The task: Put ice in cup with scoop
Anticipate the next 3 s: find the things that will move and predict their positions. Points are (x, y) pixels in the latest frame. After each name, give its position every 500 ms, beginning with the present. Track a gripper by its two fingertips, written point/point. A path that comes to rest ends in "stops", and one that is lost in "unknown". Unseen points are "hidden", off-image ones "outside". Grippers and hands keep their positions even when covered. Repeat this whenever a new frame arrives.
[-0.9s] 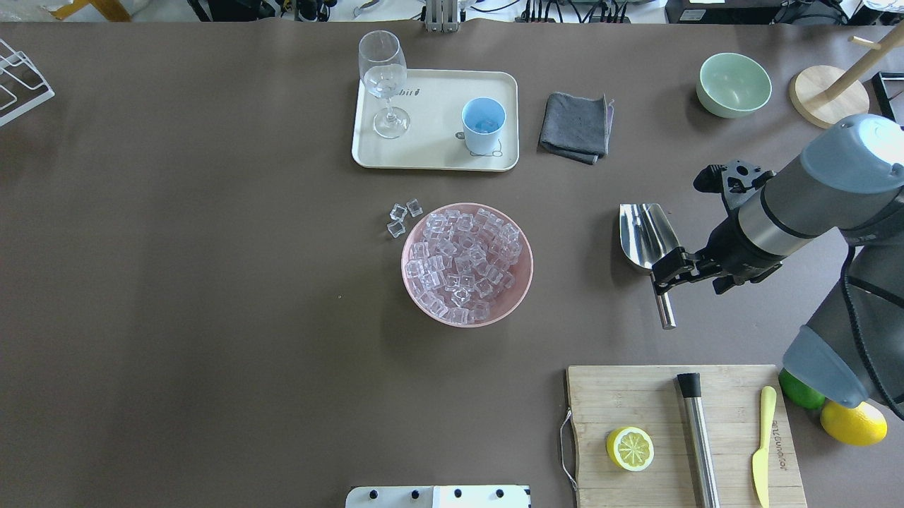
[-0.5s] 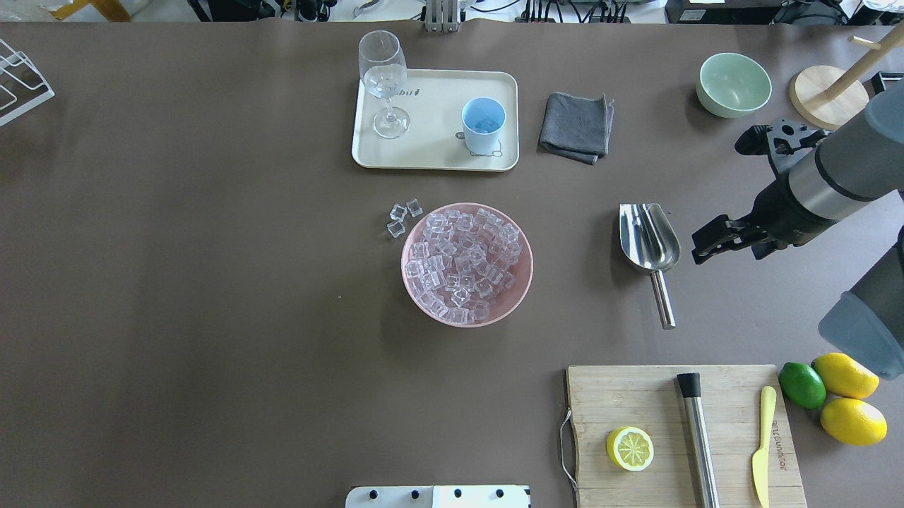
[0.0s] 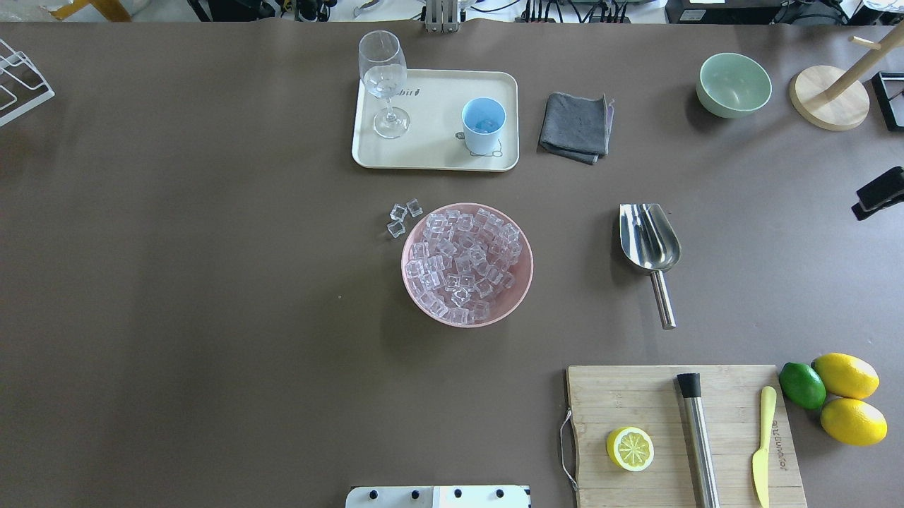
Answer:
robot's right gripper: (849, 218)/outside outside outside outside outside outside outside

